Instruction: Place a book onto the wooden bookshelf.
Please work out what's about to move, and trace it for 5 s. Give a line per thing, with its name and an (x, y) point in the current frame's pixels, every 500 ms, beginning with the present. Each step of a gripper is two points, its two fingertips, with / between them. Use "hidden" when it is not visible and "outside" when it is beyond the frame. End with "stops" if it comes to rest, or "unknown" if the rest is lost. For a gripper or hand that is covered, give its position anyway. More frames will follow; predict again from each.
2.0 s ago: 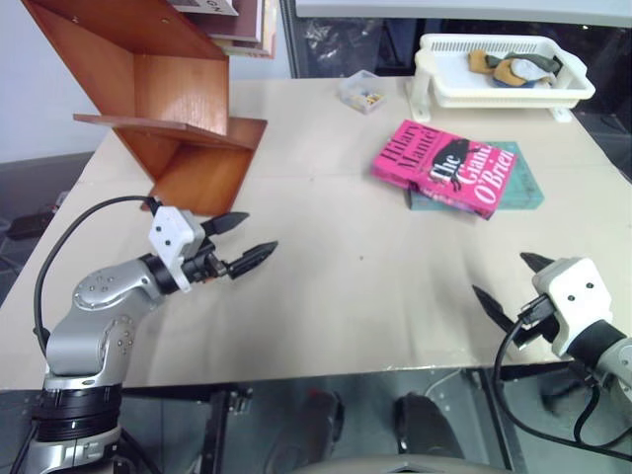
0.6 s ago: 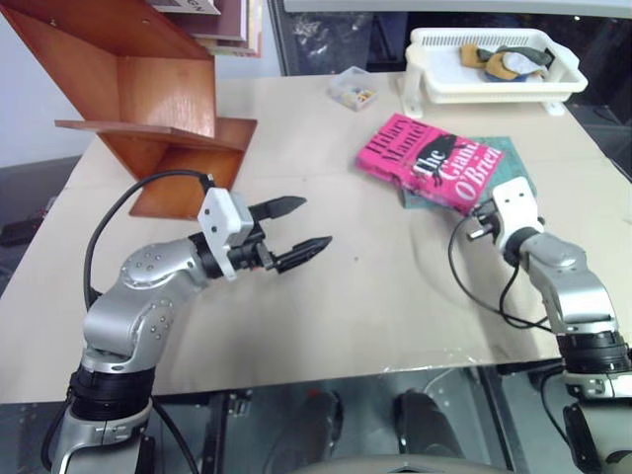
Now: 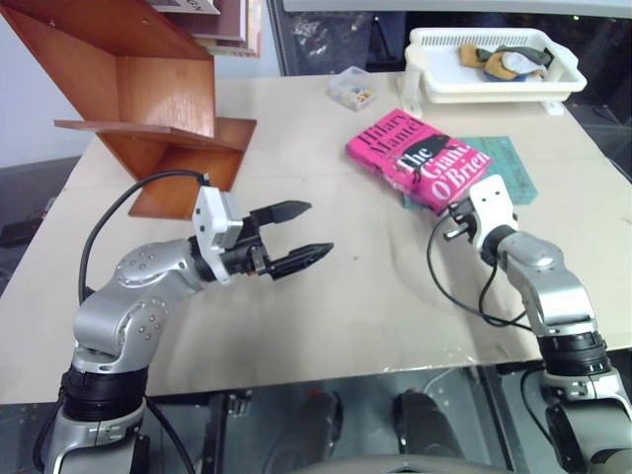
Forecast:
pink hardcover book: (418, 160) (423, 161) (428, 160) (421, 161) (419, 160) (413, 159) (405, 157) (388, 152) (371, 144) (367, 143) (362, 141)
teal book: (465, 172) (471, 173) (475, 174) (468, 173) (466, 172) (460, 170) (452, 169) (433, 168) (411, 168) (408, 169) (403, 168)
left gripper: (312, 205)/(334, 245) (358, 186)/(371, 214) (418, 167)/(415, 188) (400, 182)/(395, 188) (338, 182)/(364, 199) (344, 188)/(365, 219) (341, 186)/(357, 228) (342, 190)/(356, 233) (330, 190)/(348, 224) (298, 185)/(324, 207) (258, 174)/(288, 194)
right gripper: (446, 207)/(465, 199) (446, 209)/(478, 192) (443, 210)/(492, 184) (512, 211)/(551, 198) (567, 194)/(581, 176) (548, 194)/(562, 179) (519, 198)/(533, 184) (493, 205)/(505, 195) (448, 222)/(465, 211) (400, 222)/(426, 205) (337, 192)/(354, 181)

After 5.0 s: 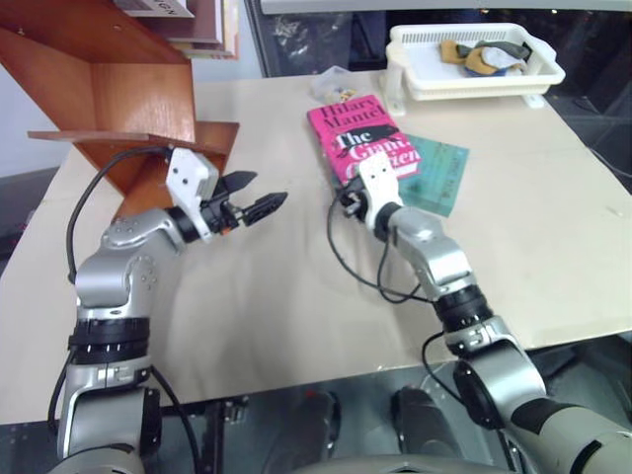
pink hardcover book: (362, 141) (342, 143) (318, 144) (301, 165) (304, 164) (318, 162) (333, 161) (335, 162) (323, 161) (315, 144) (365, 80)
teal book: (403, 168) (401, 168) (400, 168) (400, 168) (404, 168) (419, 169) (433, 171) (436, 172) (430, 171) (427, 170) (418, 169)
left gripper: (258, 174)/(288, 194) (252, 182)/(284, 200) (249, 182)/(281, 200) (260, 185)/(291, 203) (278, 223)/(303, 219) (305, 195)/(317, 202) (331, 166)/(330, 185) (335, 157)/(333, 178) (326, 167)/(323, 180) (312, 160)/(308, 167) (335, 128)/(324, 107)
right gripper: (337, 192)/(354, 181) (340, 189)/(358, 178) (349, 191)/(366, 178) (354, 182)/(369, 169) (348, 207)/(377, 191) (373, 223)/(409, 197) (399, 238)/(441, 202) (405, 233)/(448, 198) (405, 234)/(450, 196) (404, 235)/(451, 198) (402, 241)/(449, 204)

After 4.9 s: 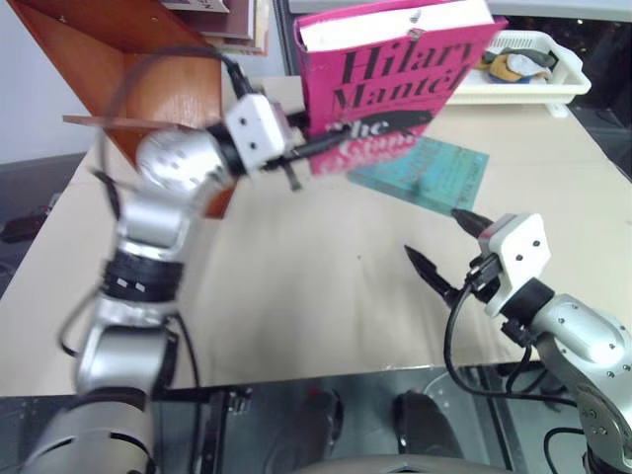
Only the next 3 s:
pink hardcover book: (384, 82) (288, 73) (192, 65) (145, 67) (146, 87) (143, 99) (153, 103)
teal book: (421, 169) (407, 168) (393, 166) (395, 164) (405, 166) (409, 166) (417, 169)
left gripper: (354, 132)/(341, 112) (262, 109)/(256, 90) (170, 86)/(170, 68) (125, 82)/(129, 64) (140, 101)/(145, 82) (149, 136)/(129, 105) (246, 200)/(215, 167)
right gripper: (404, 245)/(451, 210) (396, 224)/(442, 181) (388, 203)/(432, 152) (380, 192)/(422, 136) (369, 189)/(408, 131) (374, 205)/(412, 152) (389, 227)/(428, 186)

